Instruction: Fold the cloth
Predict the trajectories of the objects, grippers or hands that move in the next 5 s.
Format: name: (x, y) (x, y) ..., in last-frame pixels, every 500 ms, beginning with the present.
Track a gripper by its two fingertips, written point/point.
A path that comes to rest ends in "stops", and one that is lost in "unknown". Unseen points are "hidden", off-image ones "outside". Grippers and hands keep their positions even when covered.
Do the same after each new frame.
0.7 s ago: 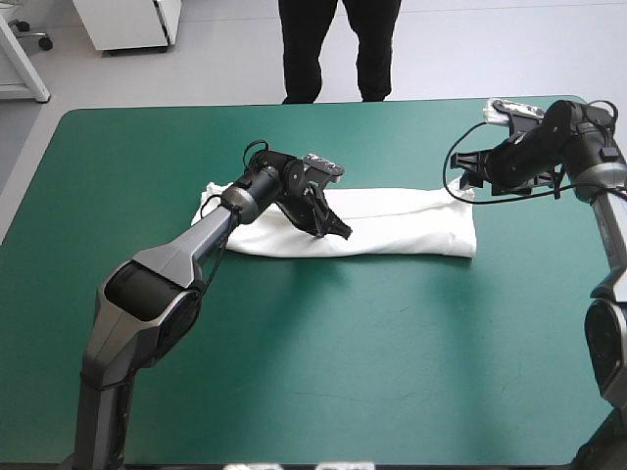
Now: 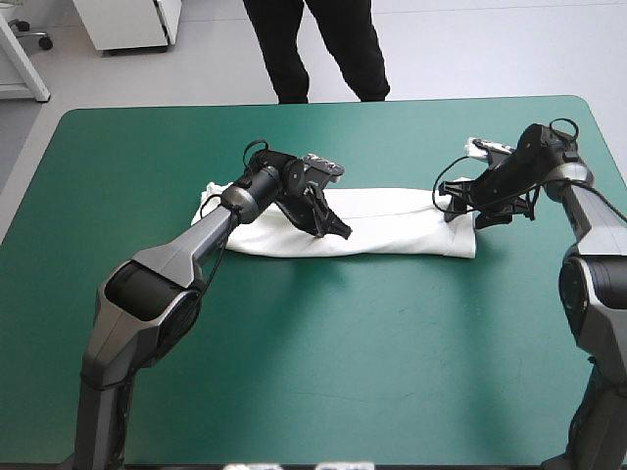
white cloth: (341, 222) (335, 218) (330, 213) (312, 215) (293, 216) (281, 218) (276, 222) (276, 222) (277, 222) (303, 223) (330, 224)
left gripper: (348, 237)/(322, 235) (348, 237)/(322, 235) (346, 237)/(321, 236) (277, 248)/(253, 231) (208, 259)/(186, 225) (165, 268)/(144, 224) (163, 271)/(143, 229) (164, 270)/(143, 229) (164, 268)/(144, 229) (167, 269)/(149, 231) (170, 270)/(153, 233)
right gripper: (447, 219)/(476, 227) (430, 206)/(447, 211) (413, 194)/(418, 195) (369, 192)/(373, 193) (324, 190)/(328, 191) (283, 192)/(290, 193) (247, 199)/(263, 200) (299, 199)/(326, 198) (335, 220)/(364, 218) (362, 226)/(382, 225) (389, 232)/(400, 233)

